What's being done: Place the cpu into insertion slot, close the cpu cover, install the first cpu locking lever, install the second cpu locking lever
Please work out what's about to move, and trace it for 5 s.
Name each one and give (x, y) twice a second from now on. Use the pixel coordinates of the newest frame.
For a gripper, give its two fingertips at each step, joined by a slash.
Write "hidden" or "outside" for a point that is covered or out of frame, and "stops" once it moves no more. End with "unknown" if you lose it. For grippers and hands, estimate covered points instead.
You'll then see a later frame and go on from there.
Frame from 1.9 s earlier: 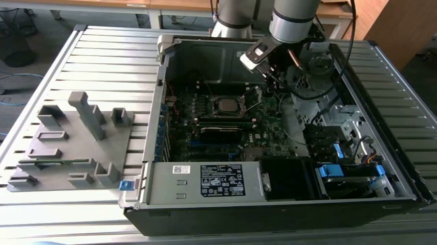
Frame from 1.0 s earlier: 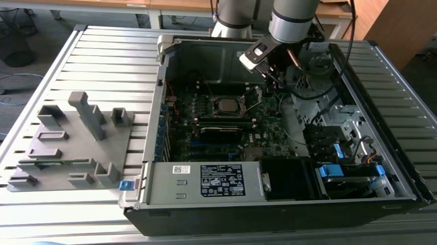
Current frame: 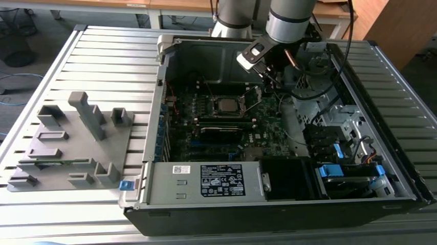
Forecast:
metal cpu socket cover: (251, 99) (251, 99) (251, 99) (251, 99) (251, 99) (250, 99) (249, 98) (248, 97) (246, 97) stops
gripper: (266, 96)/(266, 95) (266, 96)/(266, 95) (266, 96)/(266, 95) (266, 96)/(266, 95) (265, 96)/(265, 95) (264, 96)/(264, 95) (263, 96)/(263, 95) (260, 96)/(260, 96) (258, 96)/(258, 96) (255, 96)/(255, 96) (252, 96)/(252, 96)

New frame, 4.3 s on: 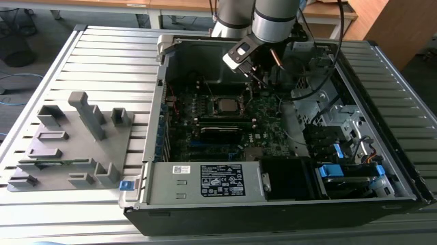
metal cpu socket cover: (245, 97) (243, 97) (242, 97) (240, 97) (239, 97) (238, 97) (237, 97) (235, 98) (232, 101) (229, 103) (227, 105)
gripper: (256, 96)/(256, 96) (254, 96)/(254, 96) (251, 96)/(251, 96) (248, 96)/(248, 96) (246, 96)/(246, 96) (245, 96)/(245, 96) (245, 96)/(245, 96) (244, 96)/(244, 96) (244, 97)/(244, 97) (242, 98)/(242, 98) (238, 98)/(238, 98)

